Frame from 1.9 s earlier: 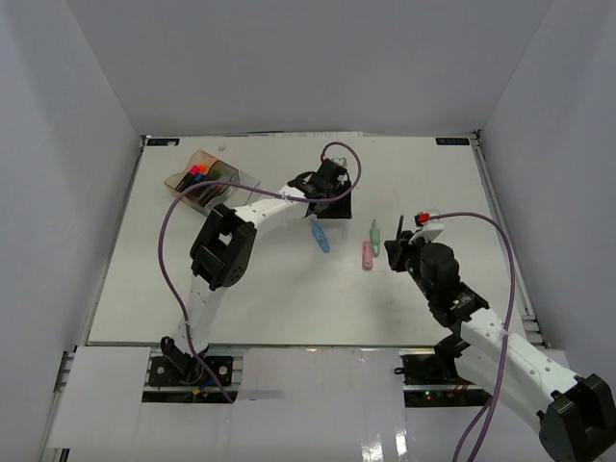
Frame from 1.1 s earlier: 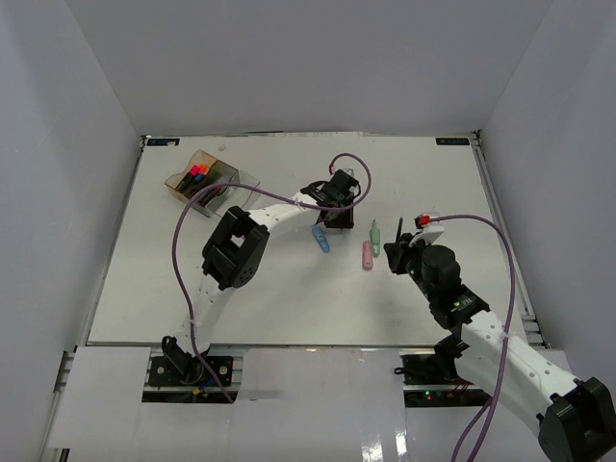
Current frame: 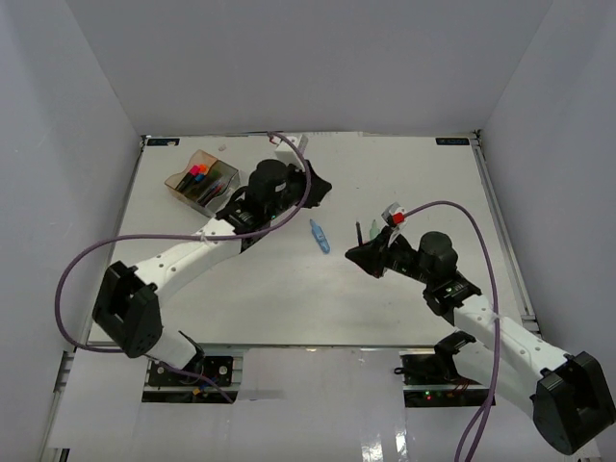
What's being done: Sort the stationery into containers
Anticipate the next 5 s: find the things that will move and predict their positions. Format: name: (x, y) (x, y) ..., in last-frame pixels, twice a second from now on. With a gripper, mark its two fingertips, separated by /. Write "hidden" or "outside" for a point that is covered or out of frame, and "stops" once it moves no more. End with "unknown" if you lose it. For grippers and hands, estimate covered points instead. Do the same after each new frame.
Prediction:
thin black pen: (361, 241) (337, 234) (313, 228) (303, 223) (302, 222) (302, 221) (302, 221) (302, 222) (299, 227) (297, 226) (296, 222)
robot's left gripper: (329, 185)/(329, 185) (306, 187)/(306, 187) (293, 183)/(294, 184) stops
robot's right gripper: (346, 252)/(347, 250) (316, 247)/(317, 245) (294, 239)/(295, 237) (289, 236)/(289, 234) (288, 234)/(289, 232) (288, 232)/(289, 230) (288, 233)/(288, 231) (287, 237)/(288, 235) (283, 244)/(284, 242) (282, 239)/(283, 237) (283, 236)/(284, 235)

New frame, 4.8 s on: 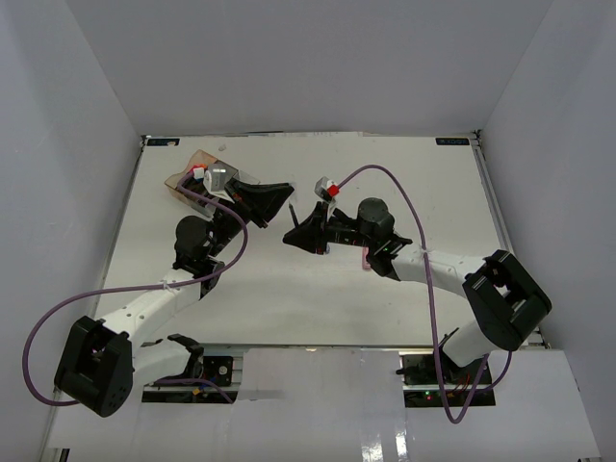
thin black pen: (296, 223) (296, 220) (297, 223) (299, 224) (300, 223) (298, 225) (297, 223) (297, 221) (298, 220) (299, 216) (306, 207)
robot's left gripper: (291, 185)/(291, 185) (291, 185)/(291, 185) (290, 185)/(291, 185) (289, 184)/(289, 184) (289, 184)/(289, 184) (289, 184)/(289, 184) (290, 187)/(290, 187) (290, 188)/(291, 188) (291, 190)/(291, 190) (290, 188)/(292, 192) (290, 190)/(299, 203)
robot's right gripper: (283, 238)/(283, 236) (283, 235)/(284, 233) (284, 238)/(285, 236) (285, 239)/(286, 237) (285, 236)/(286, 234) (284, 240)/(285, 238) (283, 237)/(284, 235) (283, 235)/(284, 233) (283, 232)/(283, 230) (284, 229)/(284, 228) (288, 220)/(289, 218)

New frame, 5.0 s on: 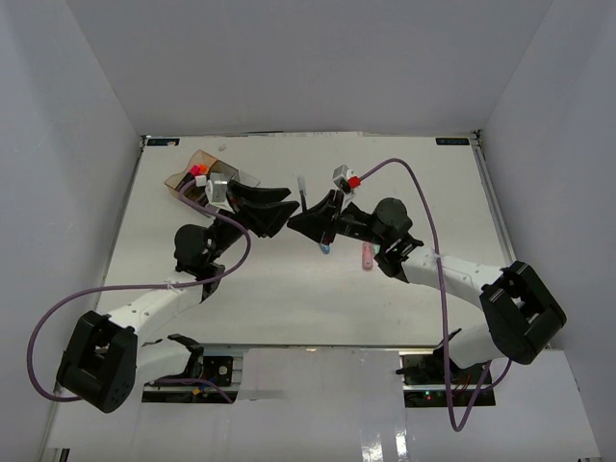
thin black pen: (305, 207) (314, 214) (314, 224) (310, 222) (308, 220) (308, 220) (309, 220) (312, 218) (312, 213) (313, 213) (311, 224)
clear pen cap: (301, 185) (309, 191) (307, 201) (303, 199) (301, 198) (301, 198) (302, 198) (303, 195) (304, 190) (306, 191) (306, 201)
robot's left gripper: (289, 189)/(298, 202) (288, 172)/(300, 190) (296, 178)/(304, 201) (297, 176)/(303, 196) (301, 173)/(306, 186) (304, 178)/(308, 187) (310, 185)/(311, 187) (310, 184)/(311, 185) (312, 177)/(313, 178) (314, 176)/(315, 177) (316, 194)/(317, 195)
robot's right gripper: (288, 221)/(288, 218) (296, 228)/(297, 226) (298, 239)/(298, 236) (294, 235)/(294, 233) (292, 237)/(292, 235) (292, 237)/(292, 235) (292, 237)/(292, 234) (297, 232)/(297, 230) (296, 226)/(296, 224) (298, 227)/(298, 225) (302, 233)/(301, 209)

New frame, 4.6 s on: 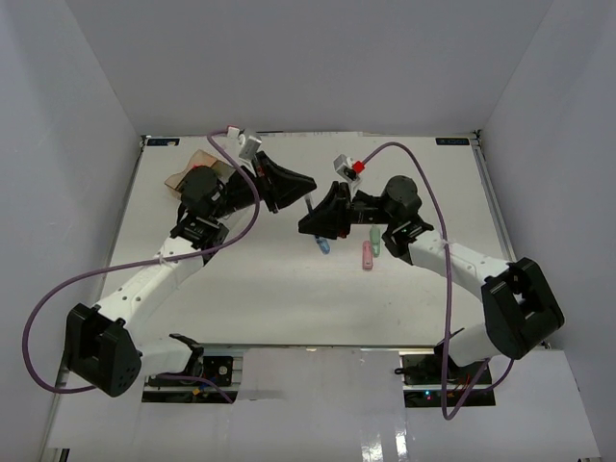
thin black pen: (313, 215) (310, 227) (283, 204) hidden hidden hidden hidden hidden hidden hidden hidden
clear pen cap: (307, 193) (306, 203) (282, 186) hidden hidden hidden hidden hidden hidden hidden hidden
robot's left gripper: (315, 182)/(316, 183) (314, 189)/(315, 190) (287, 167)/(289, 169) (229, 151)/(232, 152) (218, 147)/(220, 148) (211, 162)/(234, 170) (204, 162)/(236, 161) (220, 200)/(249, 198) (236, 201)/(262, 198) (294, 233)/(316, 230) (327, 235)/(342, 232)
robot's right gripper: (298, 227)/(298, 222) (304, 241)/(304, 216) (322, 268)/(335, 247) (335, 264)/(352, 245) (336, 265)/(354, 246) (342, 260)/(364, 243) (360, 257)/(387, 253) (360, 262)/(380, 261) (364, 260)/(371, 260) (344, 253)/(351, 251) (341, 248)/(347, 245)

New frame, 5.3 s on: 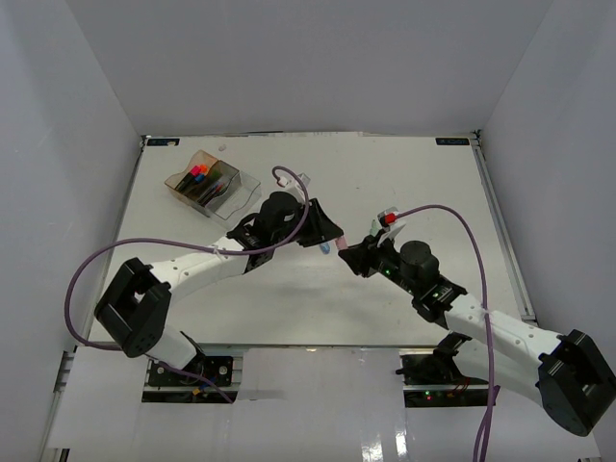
pink correction tape: (342, 244) (302, 218) (262, 194) hidden hidden hidden hidden hidden hidden (243, 203) hidden
blue correction tape: (320, 236) (320, 236) (320, 236) (320, 236) (320, 236) (320, 236) (320, 236) (318, 238) (318, 235) (313, 223) (305, 214)
robot's left gripper: (335, 233)/(342, 231) (328, 228)/(331, 228) (237, 169)/(241, 169) (224, 190)/(234, 193) (219, 180)/(248, 183) (221, 200)/(250, 198) (221, 198)/(251, 196) (222, 198)/(252, 196) (232, 199)/(260, 199) (254, 217)/(277, 213) (276, 236)/(292, 227)
robot's right gripper: (339, 251)/(346, 248) (331, 255)/(352, 245) (335, 259)/(359, 247) (336, 262)/(360, 249) (331, 264)/(356, 251) (316, 251)/(339, 238) (318, 252)/(333, 243) (323, 252)/(328, 249) (323, 248)/(329, 244) (319, 239)/(325, 235) (310, 227)/(315, 223)

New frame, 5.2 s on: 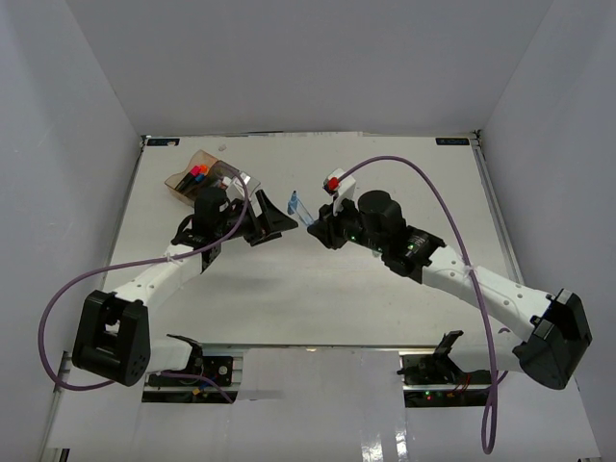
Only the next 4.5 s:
blue correction tape: (301, 212) (296, 211) (295, 213) (300, 220) (306, 226) (308, 230) (304, 229) (298, 228) stops
robot's left gripper: (281, 233)/(296, 223) (283, 225)/(297, 214) (281, 220)/(295, 211) (280, 218)/(295, 210) (271, 206)/(290, 202) (265, 191)/(281, 192) (283, 210)/(292, 210) (283, 210)/(291, 210) stops
robot's right gripper: (308, 228)/(313, 223) (307, 229)/(311, 225) (306, 234)/(311, 229) (306, 234)/(310, 229) (311, 238)/(315, 232) (316, 242)/(320, 235) (312, 243)/(315, 236) (305, 238)/(308, 231) stops

